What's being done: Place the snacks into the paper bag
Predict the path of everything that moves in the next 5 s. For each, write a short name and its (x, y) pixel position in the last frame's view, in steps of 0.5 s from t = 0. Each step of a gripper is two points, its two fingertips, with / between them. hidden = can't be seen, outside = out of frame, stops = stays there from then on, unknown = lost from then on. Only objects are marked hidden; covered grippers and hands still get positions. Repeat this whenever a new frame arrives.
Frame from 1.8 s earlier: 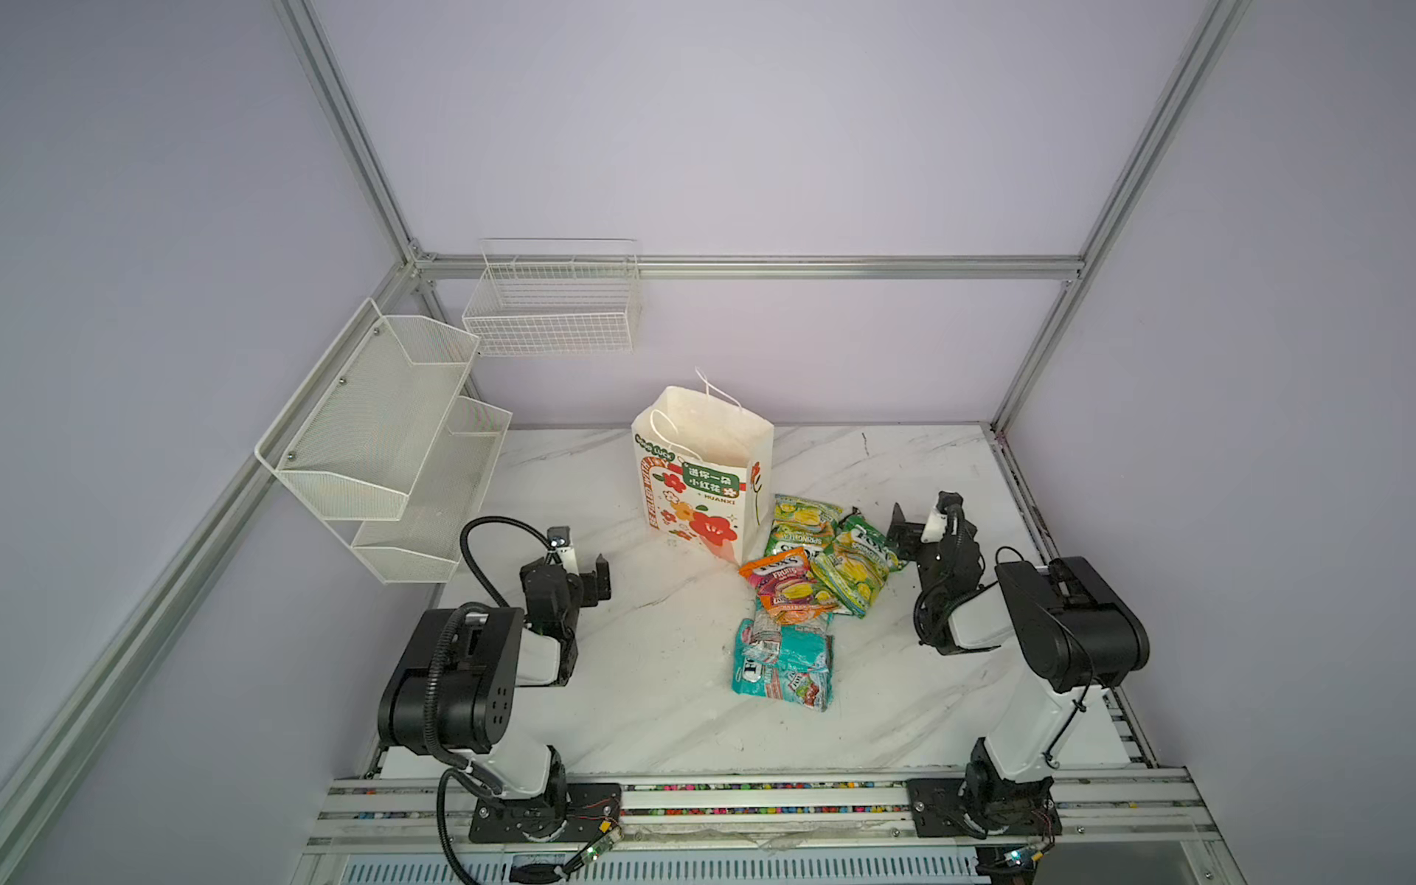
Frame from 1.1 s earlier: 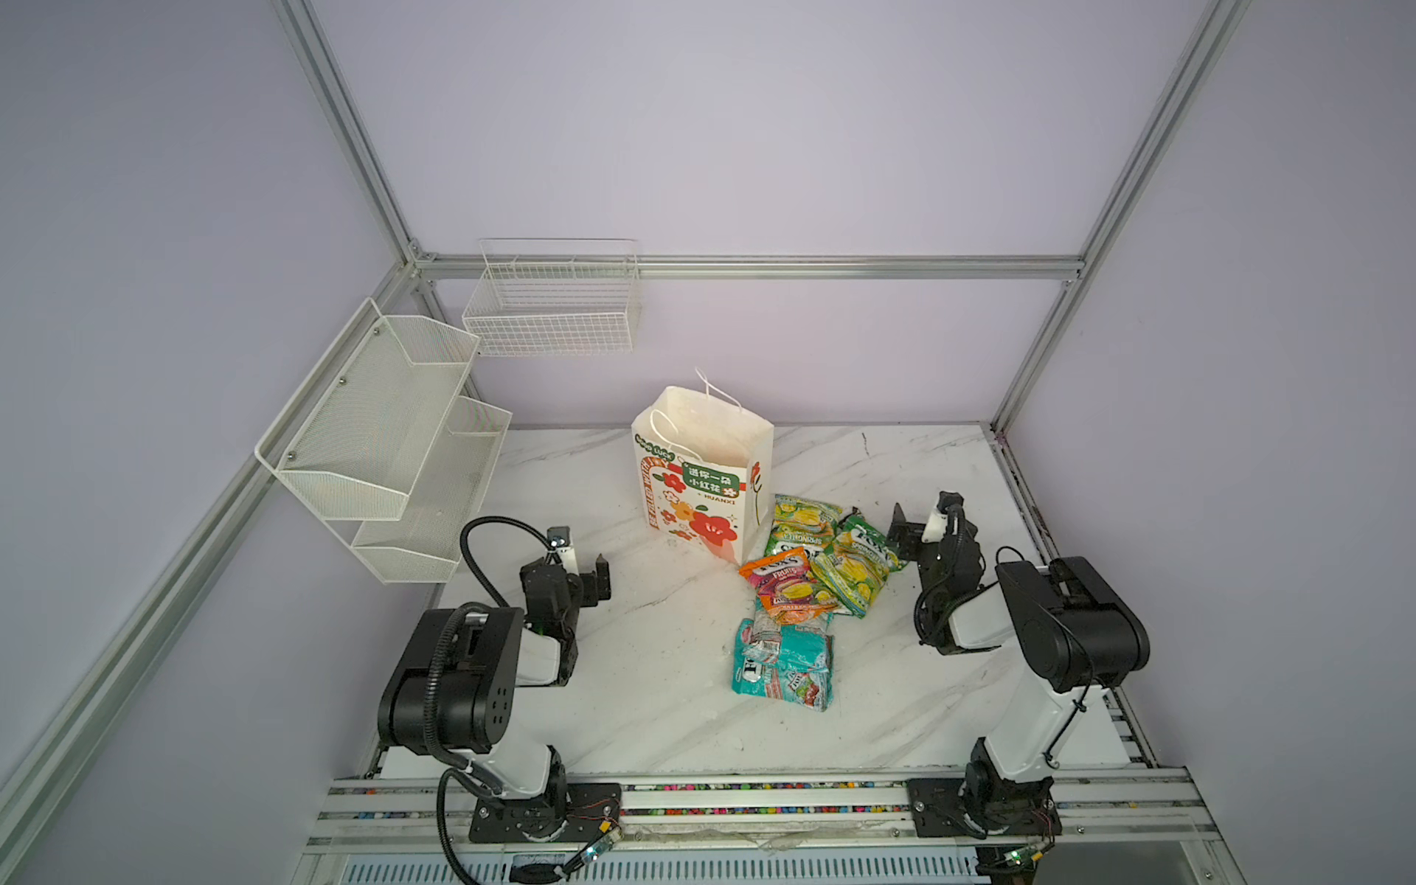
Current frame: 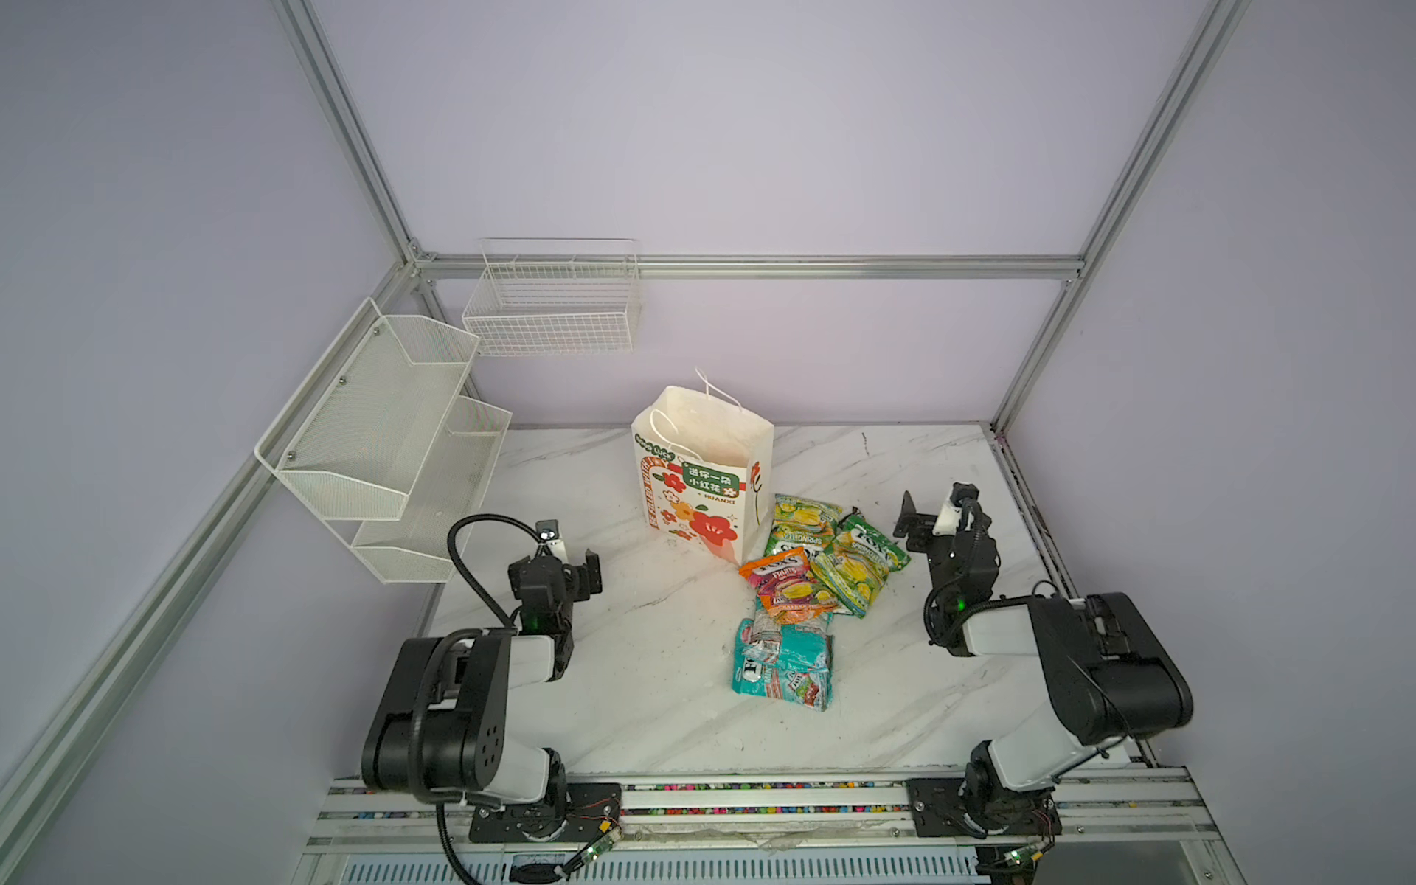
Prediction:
white printed paper bag: (704, 473) (704, 473) (704, 473) (704, 473) (704, 473) (704, 473) (695, 481) (685, 488) (667, 474) (642, 498) (617, 531)
robot's left gripper: (532, 558)/(587, 553) (496, 517)/(553, 490) (553, 489)/(612, 462) (632, 476)/(689, 451) (653, 484)/(705, 456) (664, 472)/(708, 446) (672, 466)/(687, 457) (647, 464)/(648, 463) (619, 436)/(620, 436) (596, 466)/(598, 466) (566, 516)/(568, 516)
robot's right gripper: (907, 496)/(962, 500) (966, 419)/(1020, 447) (891, 391)/(935, 411) (772, 392)/(813, 394) (734, 409)/(766, 404) (728, 418)/(753, 413) (725, 420)/(750, 417) (727, 401)/(755, 397) (738, 420)/(768, 419) (769, 456)/(809, 462) (803, 506)/(824, 511)

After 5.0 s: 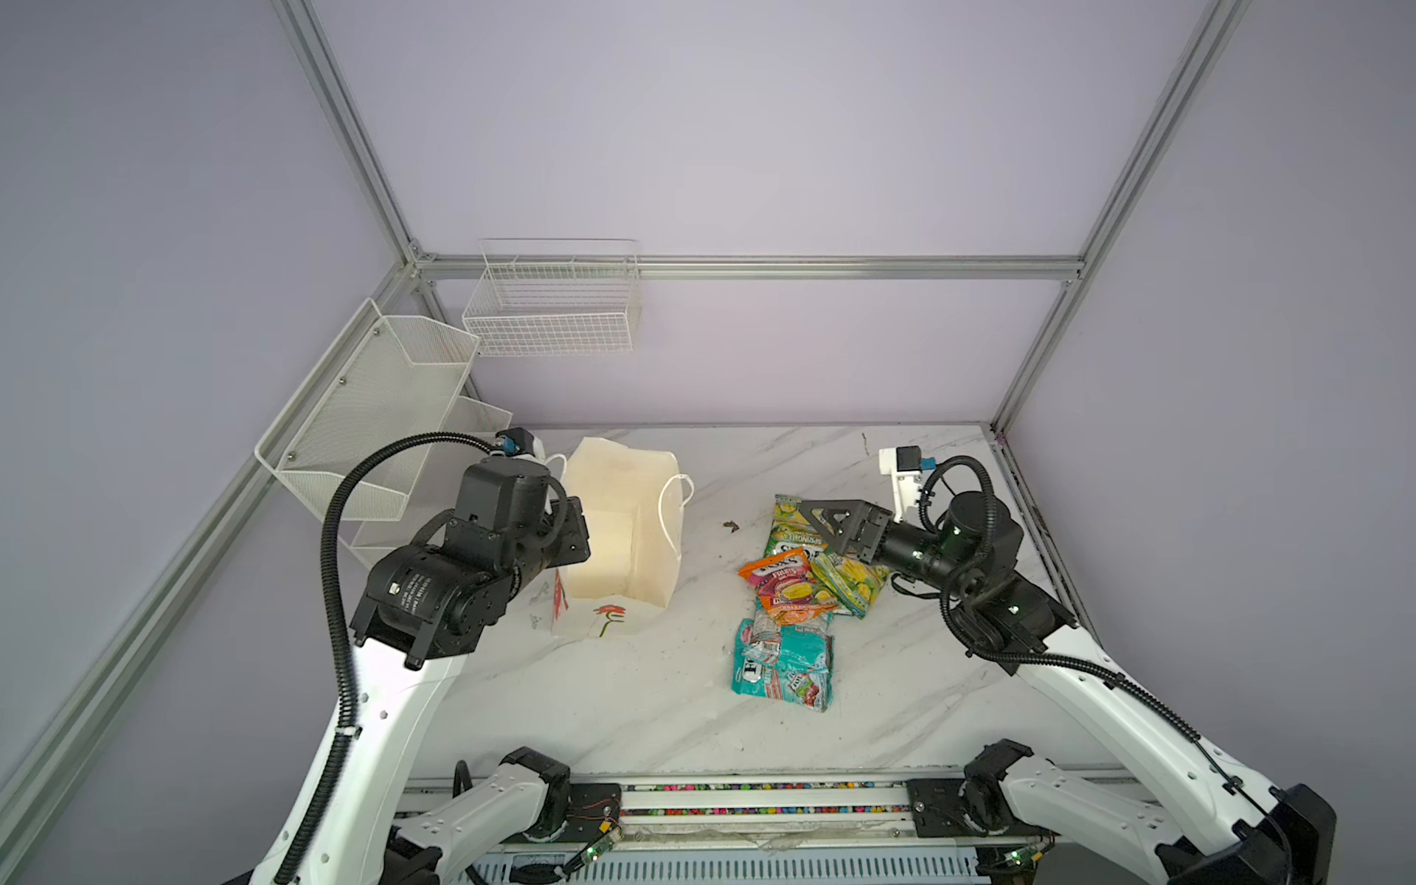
white printed paper bag: (617, 531) (617, 540) (631, 556) (643, 570) (652, 576) (661, 582) (667, 587) (667, 593) (664, 585) (667, 585) (671, 596)
robot's left gripper: (566, 516)/(568, 516) (565, 527)/(567, 526) (581, 538)/(583, 537) (598, 544)/(600, 544) (605, 547)/(606, 547) (617, 551)/(619, 551) (630, 553)/(632, 553) (637, 557)/(639, 557) (630, 555)/(632, 555) (633, 540)/(635, 541) (640, 547)/(641, 548)
robot's right gripper: (803, 506)/(824, 511) (811, 534)/(840, 532) (817, 554)/(850, 553) (819, 583)/(853, 589) (825, 579)/(862, 591) (821, 595)/(856, 606) (813, 597)/(844, 609) (808, 599)/(835, 612) (811, 599)/(830, 610) (818, 598)/(819, 599) (820, 586)/(821, 586)

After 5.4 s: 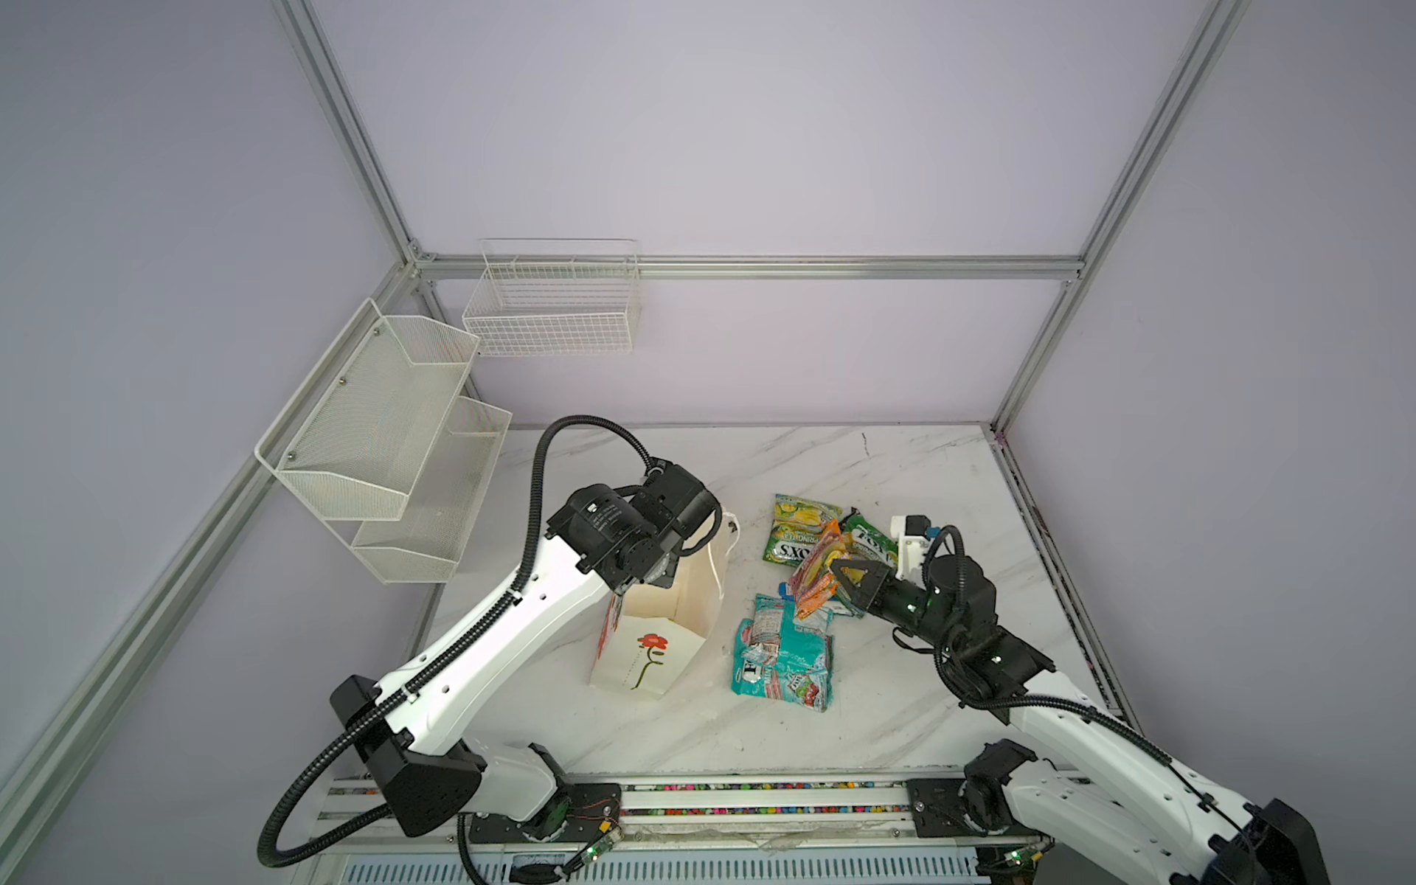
white printed paper bag: (662, 602) (663, 606) (679, 599) (685, 584) (676, 588) (660, 606) (672, 604) (693, 600) stops
orange snack packet: (825, 571) (833, 563) (842, 539) (847, 513) (850, 498) (846, 496) (833, 493) (812, 493) (787, 515) (782, 535) (777, 553)
robot's left gripper: (635, 551)/(637, 551) (658, 557)/(660, 557) (659, 554)/(661, 555) (664, 545)/(666, 545) (647, 550)/(648, 551) (656, 556)/(658, 557) (663, 552)/(665, 552) stops
robot's right gripper: (833, 565)/(834, 565) (845, 559)/(846, 560) (859, 541)/(859, 541) (876, 511)/(877, 511) (877, 501)/(877, 501) (879, 502)/(879, 502) (857, 485)/(857, 485) (845, 486)/(845, 486) (813, 509)/(813, 509) (808, 545)/(808, 545) (800, 548)/(801, 548)

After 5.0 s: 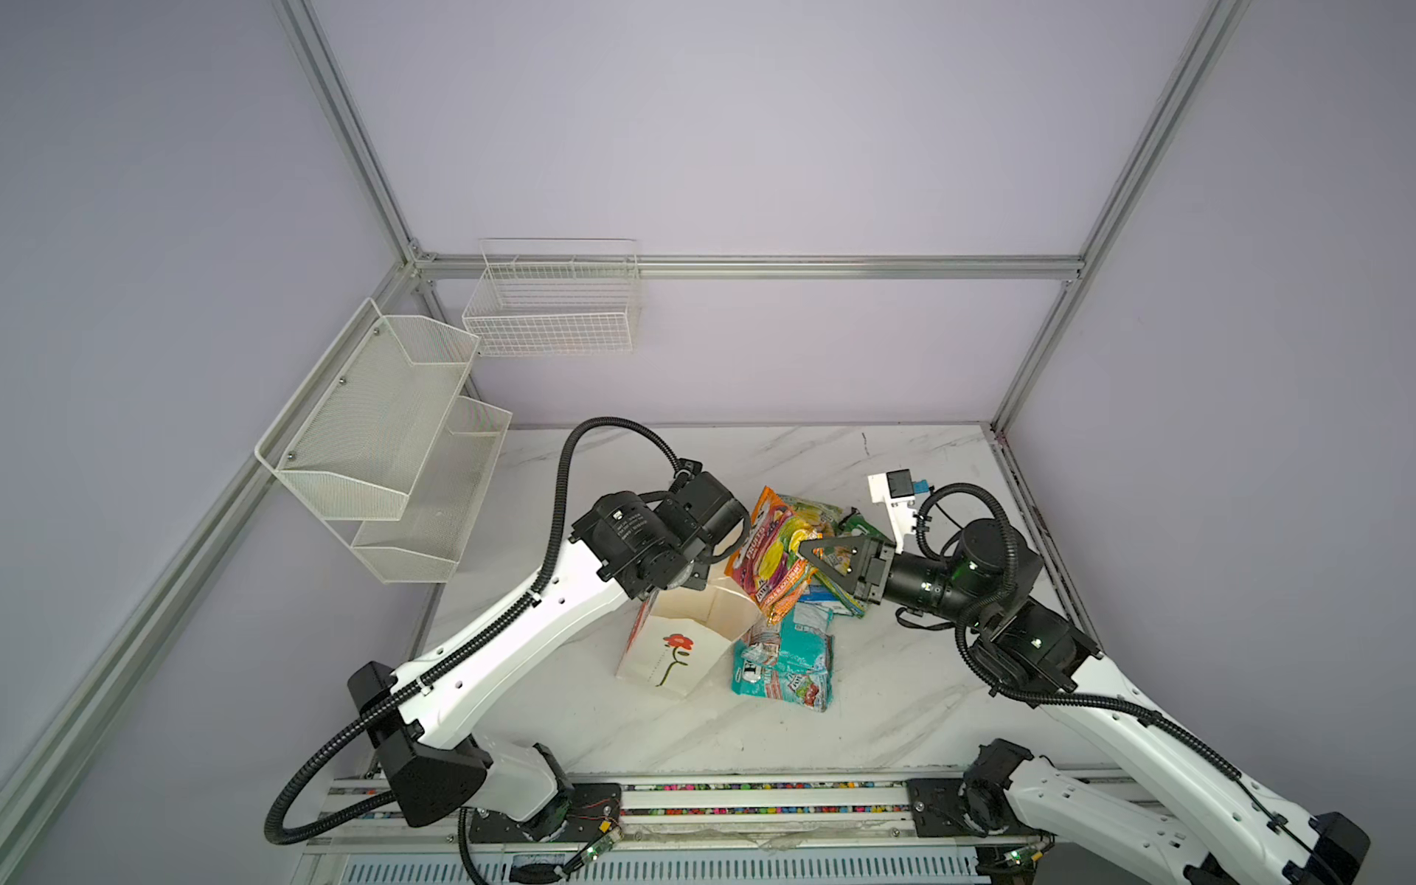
orange snack packet: (777, 553) (770, 559) (755, 566) (742, 576) (734, 583) (717, 604) (700, 618) (698, 615) (699, 614) (690, 614) (677, 615)
robot's left gripper: (672, 551)/(673, 552) (667, 552)/(668, 552) (667, 552)/(668, 552) (668, 551)/(670, 551) (664, 553)/(666, 553) (664, 552)/(666, 552) (663, 554)/(665, 554) (655, 553)/(657, 553) (651, 551)/(653, 551) (637, 549)/(639, 549) (634, 548)/(636, 549)
robot's right gripper: (801, 548)/(801, 548) (791, 550)/(792, 550) (774, 554)/(775, 554) (762, 561)/(762, 561) (745, 565)/(746, 565) (741, 563)/(748, 562) (746, 557)/(754, 555) (756, 554)/(766, 552) (766, 557)/(777, 554) (775, 556)/(787, 554) (786, 554)/(800, 552)

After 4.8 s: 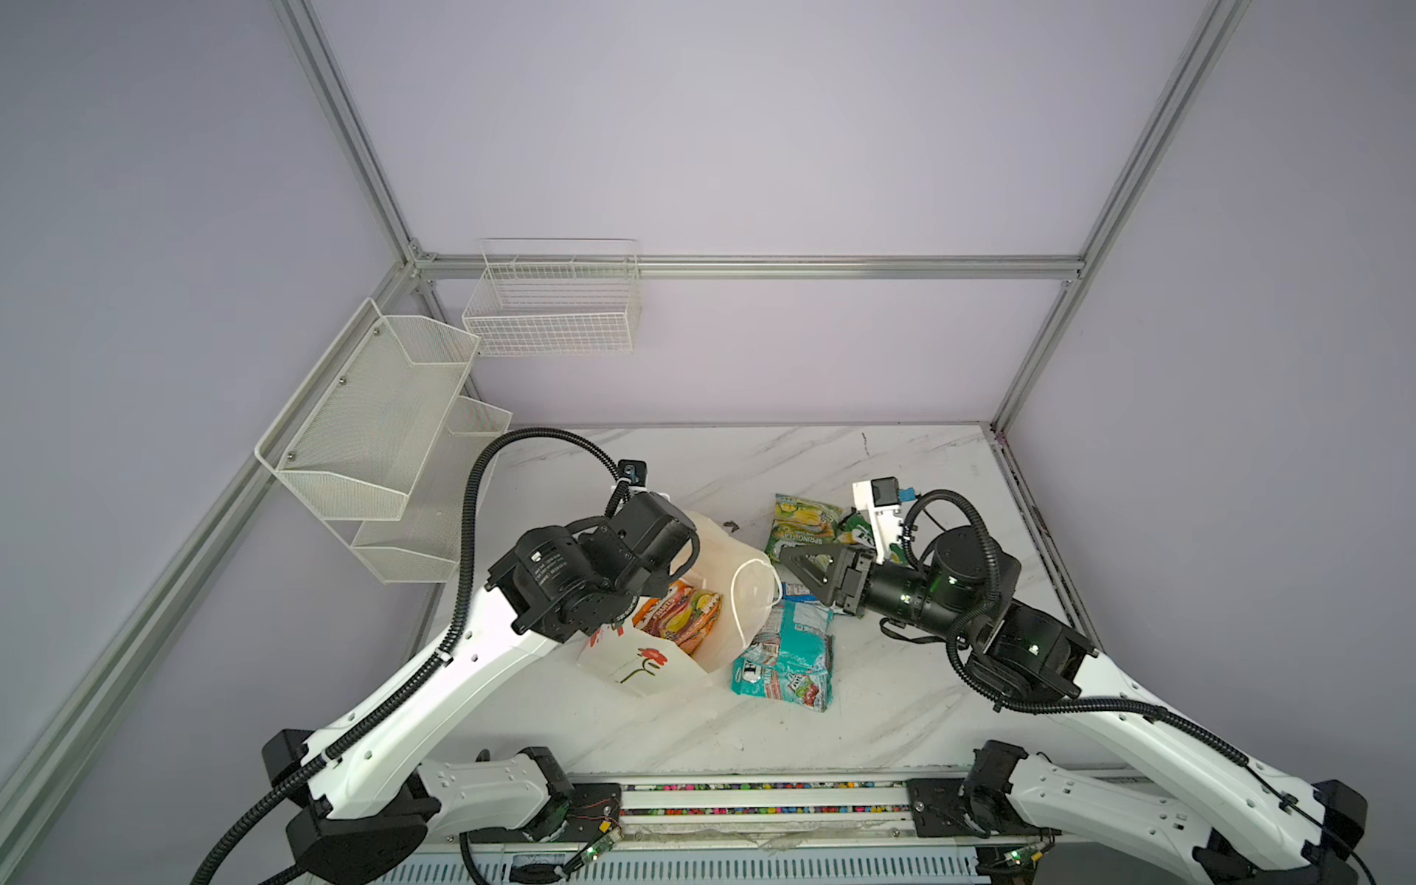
robot's right gripper: (781, 554)/(794, 552) (804, 551)/(818, 549) (824, 551)/(843, 553) (822, 563)/(847, 568) (822, 580)/(851, 588) (812, 608)/(843, 616) (804, 621)/(835, 630) (801, 626)/(832, 635) (800, 628)/(832, 637) (799, 630)/(830, 639) (802, 640)/(834, 650)

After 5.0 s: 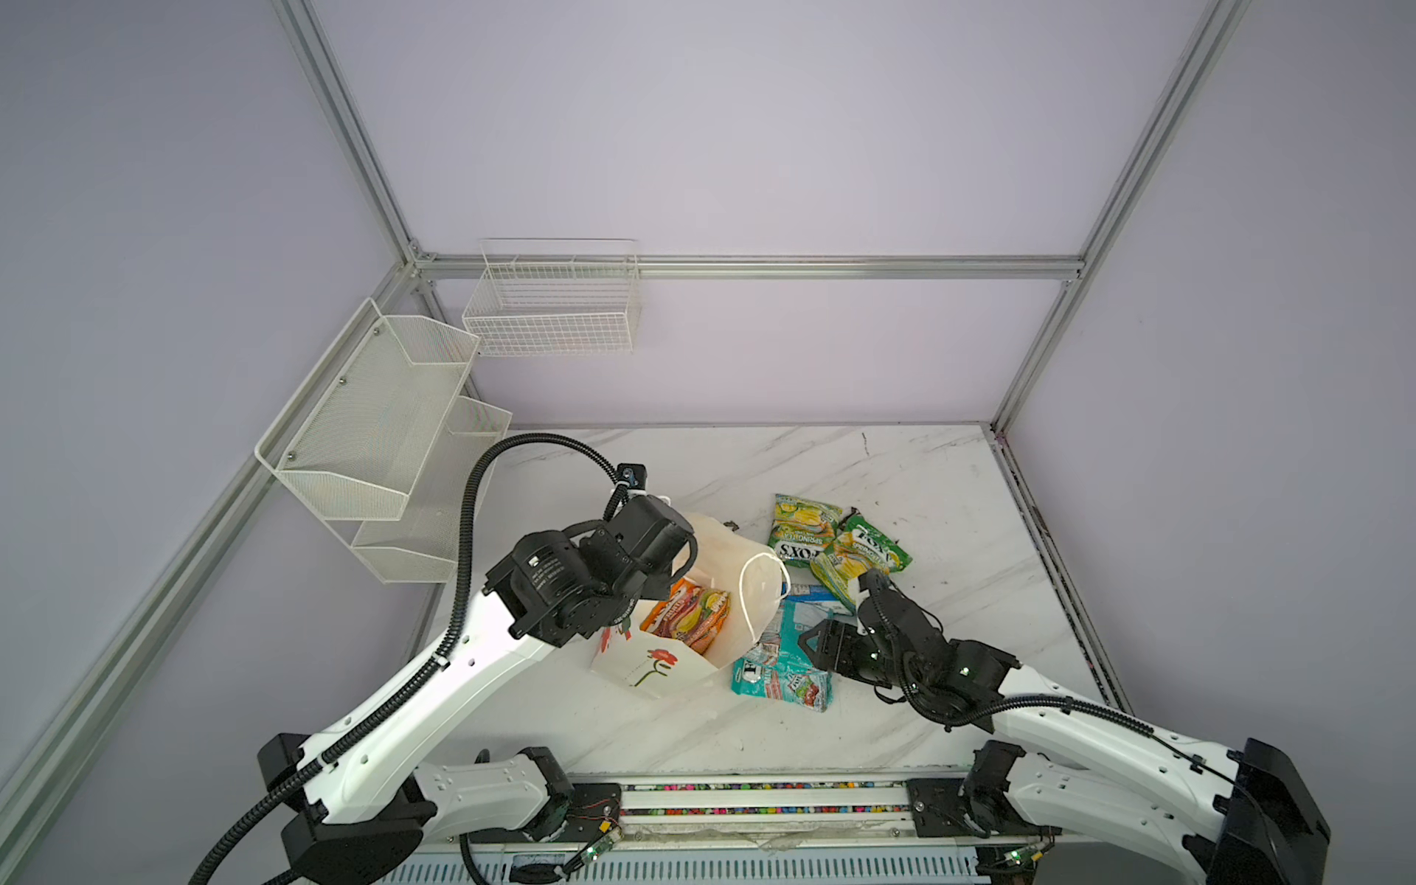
teal snack packet: (792, 639) (792, 639) (792, 639) (794, 639) (795, 638) (797, 636) (800, 632) (805, 615) (821, 580) (830, 554) (805, 544)
robot's right gripper: (802, 639)/(834, 649) (798, 643)/(829, 653) (794, 646)/(824, 657) (798, 648)/(814, 654) (806, 650)/(807, 650) (806, 639)/(807, 639) (810, 625)/(810, 625) (822, 607)/(823, 607) (839, 569)/(840, 569) (852, 545)/(852, 545) (815, 533)/(816, 533)

